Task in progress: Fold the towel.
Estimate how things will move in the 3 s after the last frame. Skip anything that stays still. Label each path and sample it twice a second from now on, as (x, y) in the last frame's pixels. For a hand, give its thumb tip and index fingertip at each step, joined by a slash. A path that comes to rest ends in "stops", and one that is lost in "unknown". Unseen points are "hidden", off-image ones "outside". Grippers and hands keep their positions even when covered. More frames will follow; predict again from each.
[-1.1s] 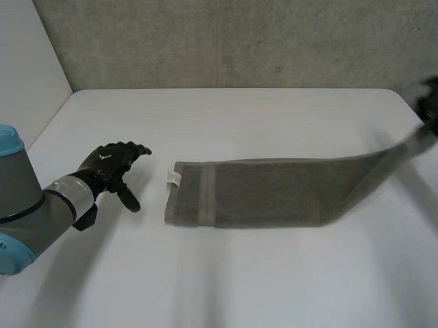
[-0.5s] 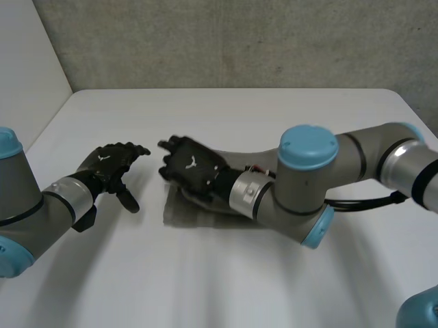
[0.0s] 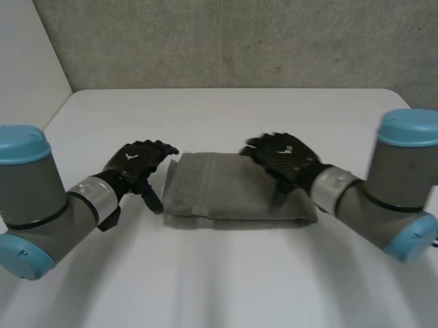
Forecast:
gray towel: (240, 191) (254, 194) (268, 198) (257, 204) (240, 209) stops
left robot hand: (159, 211)/(177, 152) (167, 215)/(182, 155) (174, 218)/(187, 159) (171, 213)/(183, 152) (181, 205)/(191, 143) (205, 213)/(213, 153) (209, 229)/(212, 174)
right robot hand: (274, 206)/(241, 152) (308, 203)/(285, 168) (342, 201)/(329, 183) (283, 218)/(270, 203) (234, 224)/(213, 187) (267, 218)/(244, 158) (264, 234)/(245, 182)

